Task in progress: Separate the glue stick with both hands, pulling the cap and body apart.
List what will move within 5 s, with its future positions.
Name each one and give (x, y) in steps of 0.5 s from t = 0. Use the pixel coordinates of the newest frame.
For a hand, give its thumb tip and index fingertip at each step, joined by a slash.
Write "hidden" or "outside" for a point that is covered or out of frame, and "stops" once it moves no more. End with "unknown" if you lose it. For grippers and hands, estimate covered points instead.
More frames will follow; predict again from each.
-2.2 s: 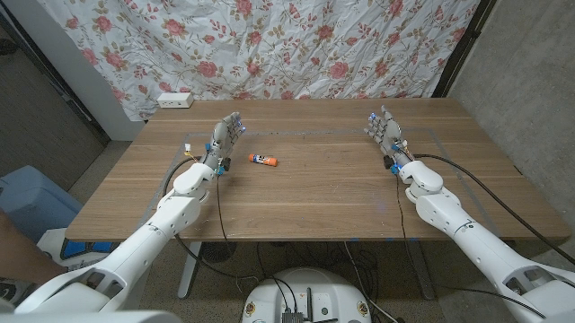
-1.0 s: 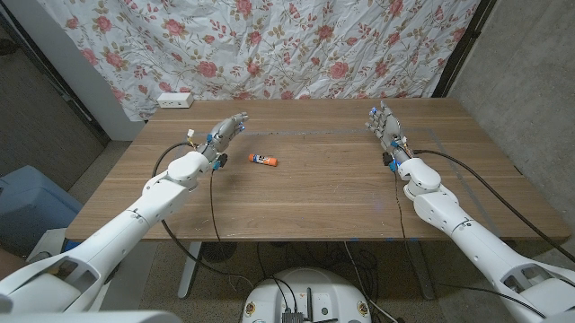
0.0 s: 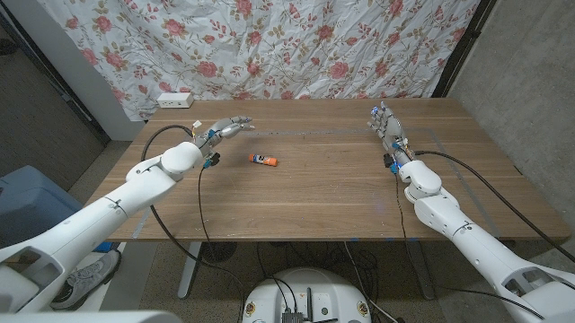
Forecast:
left robot hand: (254, 127)/(252, 118) (256, 135)/(252, 121) (257, 141)/(256, 126) (255, 148)/(257, 132) (255, 151)/(258, 135) (254, 155)/(260, 138) (257, 159)/(262, 142) (260, 163)/(263, 146) (260, 165)/(263, 150) stops

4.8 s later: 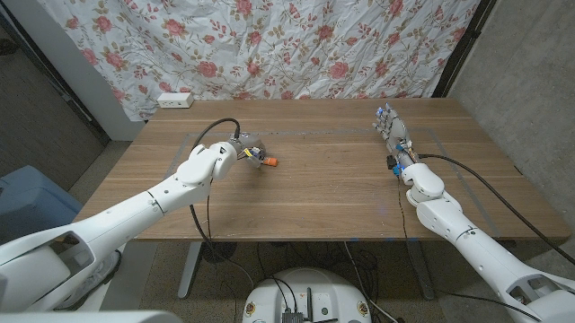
glue stick body: (260, 159) (260, 159) (260, 159) (260, 159) (260, 160) (260, 161) (260, 161) (261, 158) (262, 155) (266, 152) (271, 148)
orange glue stick cap: (272, 161) (272, 161) (272, 162) (272, 163) (271, 164) (271, 164) (272, 165) (272, 161) (274, 156) (279, 153) (285, 148)
left robot hand: (261, 166)/(264, 153) (262, 166)/(266, 154) (262, 166)/(266, 155) (262, 165)/(265, 155) (261, 165)/(265, 155) (261, 166)/(265, 156) (262, 166)/(265, 156) (263, 163)/(266, 154) (265, 159)/(268, 150) (270, 156)/(273, 147) (276, 152)/(279, 144)
right robot hand: (374, 124)/(387, 104) (374, 125)/(387, 105) (375, 125)/(388, 105) (376, 125)/(389, 106) (376, 126)/(390, 106) (377, 125)/(391, 106) (377, 124)/(392, 105) (377, 123)/(391, 103) (377, 121)/(389, 101) (374, 119)/(383, 100) (370, 118)/(376, 100)

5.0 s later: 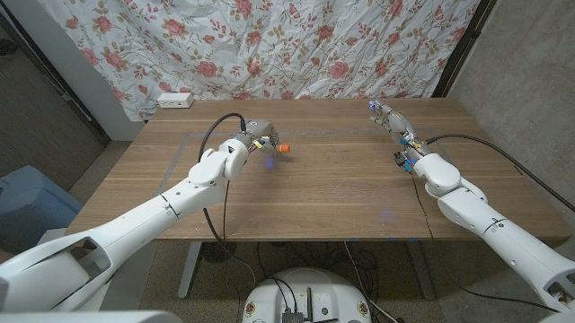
glue stick body: (271, 148) (279, 144) (285, 141) (291, 140) (297, 139) (304, 138) (307, 139) (310, 140) stops
orange glue stick cap: (285, 148) (293, 143) (297, 139) (304, 137) (310, 135) (316, 133) (319, 133) (321, 134) stops
left robot hand: (276, 152)/(279, 144) (284, 147)/(287, 139) (289, 144)/(290, 135) (296, 144)/(296, 134) (302, 143)/(302, 132) (308, 142)/(308, 130) (312, 143)/(310, 131) (315, 143)/(313, 132) stops
right robot hand: (370, 118)/(376, 100) (368, 116)/(367, 100) (356, 112)/(358, 100) (350, 118)/(352, 103) (344, 124)/(345, 105) (339, 129)/(339, 107) (334, 131)/(333, 109) (330, 133)/(327, 111) (327, 135)/(324, 114) (326, 137)/(324, 116) (324, 138)/(323, 119)

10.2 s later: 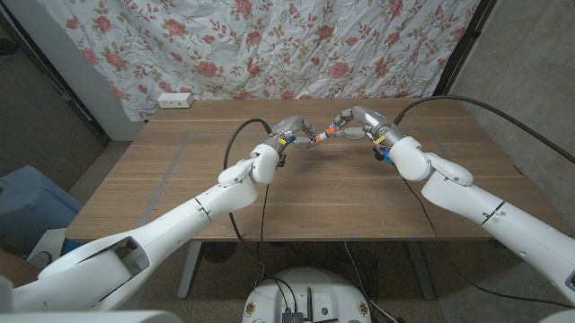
glue stick body: (314, 141) (314, 140) (312, 140) (304, 142) (295, 145) (287, 147) (282, 151) (277, 155) (273, 158) stops
orange glue stick cap: (331, 130) (334, 128) (339, 127) (345, 127) (348, 131) (350, 135) (353, 138) (356, 141) (359, 145) (360, 150) (361, 153)
left robot hand: (318, 145)/(314, 134) (317, 145)/(314, 133) (314, 144)/(311, 133) (305, 147)/(304, 136) (296, 149)/(296, 138) (287, 152)/(288, 142) (282, 156)/(283, 146) (277, 160)/(279, 150) (273, 164)/(275, 154) stops
right robot hand: (333, 135)/(332, 126) (336, 133)/(335, 124) (341, 131)/(340, 122) (347, 131)/(346, 123) (351, 135)/(349, 127) (353, 138)/(351, 130) (355, 141)/(353, 133) (357, 145)/(355, 137) (360, 150)/(358, 141) (361, 154)/(360, 145) (362, 157)/(361, 148)

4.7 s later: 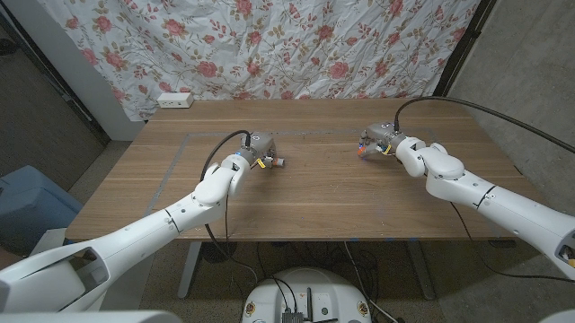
left robot hand: (270, 167)/(273, 157) (270, 167)/(272, 157) (269, 168)/(271, 158) (268, 168)/(270, 158) (268, 168)/(270, 158) (268, 169)/(270, 157) (268, 169)/(270, 157) (269, 171)/(270, 156) (270, 172)/(269, 155) (270, 168)/(267, 149) (271, 161)/(265, 141)
right robot hand: (362, 156)/(360, 147) (362, 158)/(361, 149) (363, 159)/(361, 150) (362, 160)/(361, 150) (359, 163)/(358, 150) (357, 165)/(356, 150) (354, 165)/(354, 149) (353, 165)/(353, 148) (353, 162)/(353, 147) (352, 157)/(353, 143) (348, 151)/(354, 136)

